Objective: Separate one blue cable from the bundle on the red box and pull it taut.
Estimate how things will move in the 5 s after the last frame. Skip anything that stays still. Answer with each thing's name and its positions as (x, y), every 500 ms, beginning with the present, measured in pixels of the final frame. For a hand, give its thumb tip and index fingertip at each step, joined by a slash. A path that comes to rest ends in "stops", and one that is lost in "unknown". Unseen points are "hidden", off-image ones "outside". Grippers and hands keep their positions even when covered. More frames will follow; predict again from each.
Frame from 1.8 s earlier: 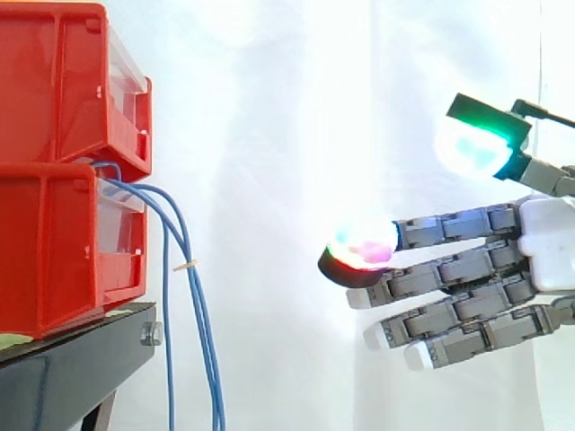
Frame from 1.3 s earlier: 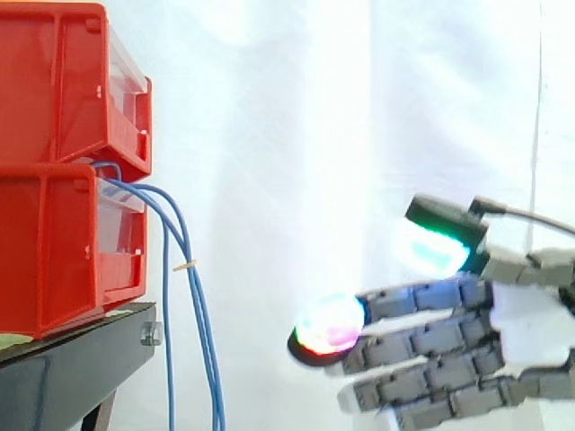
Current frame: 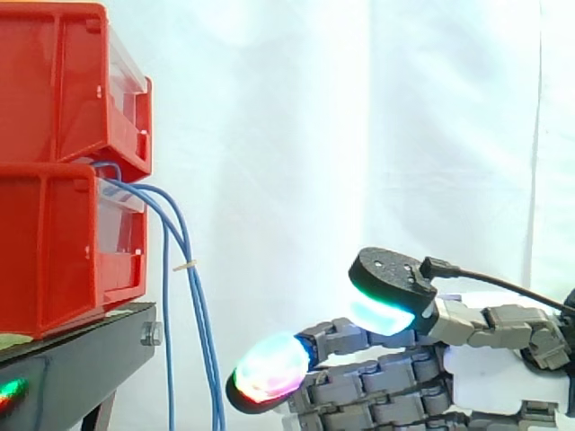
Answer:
blue cable: (192, 278) (192, 278) (192, 278) (192, 278) (194, 278) (198, 278) (208, 277) (218, 275) (222, 272) (242, 268) (262, 267)
blue cable with yellow tag: (196, 274) (196, 274) (196, 274) (196, 274) (197, 274) (201, 274) (210, 272) (218, 271) (221, 268) (238, 264) (254, 262)
blue cable: (165, 286) (163, 286) (161, 286) (159, 286) (163, 286) (167, 286) (181, 285) (201, 284) (208, 281) (230, 275) (248, 272)
five-fingered robot hand: (350, 304)/(244, 372) (304, 304)/(195, 374) (257, 304)/(146, 377) (233, 305)/(124, 384) (229, 302)/(130, 382) (226, 319)/(139, 383) (228, 317)/(156, 368) (239, 295)/(179, 344) (244, 290)/(187, 337) (247, 260)/(196, 299) (265, 241)/(215, 281)

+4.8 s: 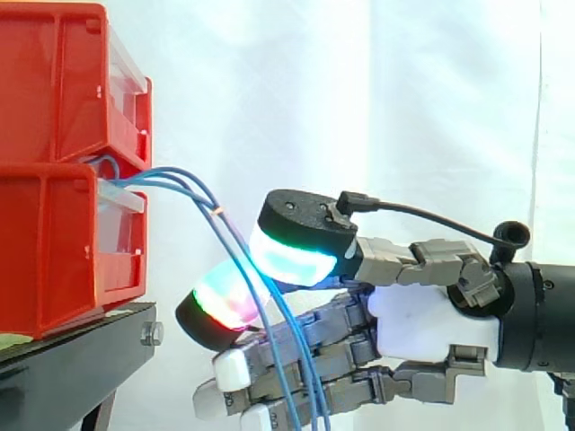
blue cable: (257, 268) (270, 266) (269, 267) (273, 271) (292, 272) (306, 264) (305, 260) (302, 251) (314, 257) (334, 259) (339, 266)
blue cable with yellow tag: (251, 263) (258, 260) (244, 264) (250, 267) (258, 267) (251, 266) (255, 263) (255, 256) (238, 261) (225, 266) (216, 273)
blue cable: (244, 273) (254, 271) (178, 283) (169, 286) (166, 286) (172, 286) (163, 286) (168, 286) stops
five-fingered robot hand: (256, 245)/(207, 284) (278, 235)/(226, 277) (275, 246)/(229, 269) (278, 250)/(233, 265) (291, 229)/(245, 261) (307, 187)/(261, 257) (318, 215)/(268, 254) (308, 241)/(262, 234) (305, 201)/(259, 243) (308, 192)/(255, 244) (307, 197)/(252, 254)

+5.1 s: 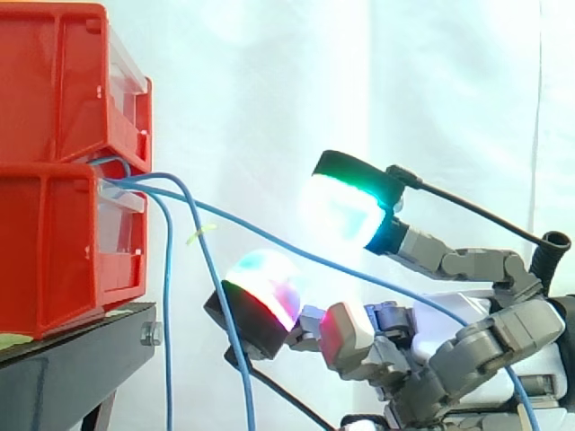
blue cable: (340, 268) (337, 269) (333, 275) (332, 265) (332, 247) (334, 242) (342, 238) (344, 235) (339, 241) (311, 265) (299, 282)
blue cable with yellow tag: (214, 274) (210, 274) (207, 277) (209, 277) (214, 274) (212, 274) (216, 273) (227, 271) (227, 272) (227, 278) (236, 277)
five-fingered robot hand: (306, 198)/(252, 256) (310, 207)/(252, 261) (307, 226)/(256, 272) (315, 230)/(268, 264) (330, 224)/(284, 244) (333, 192)/(287, 241) (344, 187)/(297, 236) (343, 207)/(303, 226) (344, 222)/(306, 237) (358, 277)/(323, 288) (381, 319)/(348, 325)

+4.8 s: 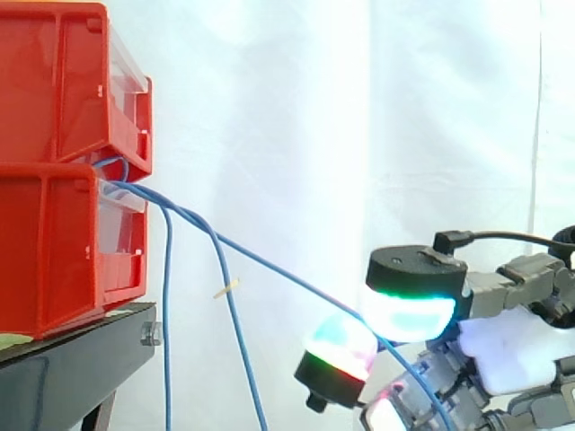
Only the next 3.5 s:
blue cable: (295, 279) (305, 286) (310, 272) (313, 263) (322, 269) (327, 274) (330, 276) (332, 278)
blue cable with yellow tag: (226, 281) (250, 272) (250, 267) stops
five-fingered robot hand: (367, 311)/(332, 319) (403, 332)/(370, 333) (402, 329)/(367, 324) (397, 320)/(362, 318) stops

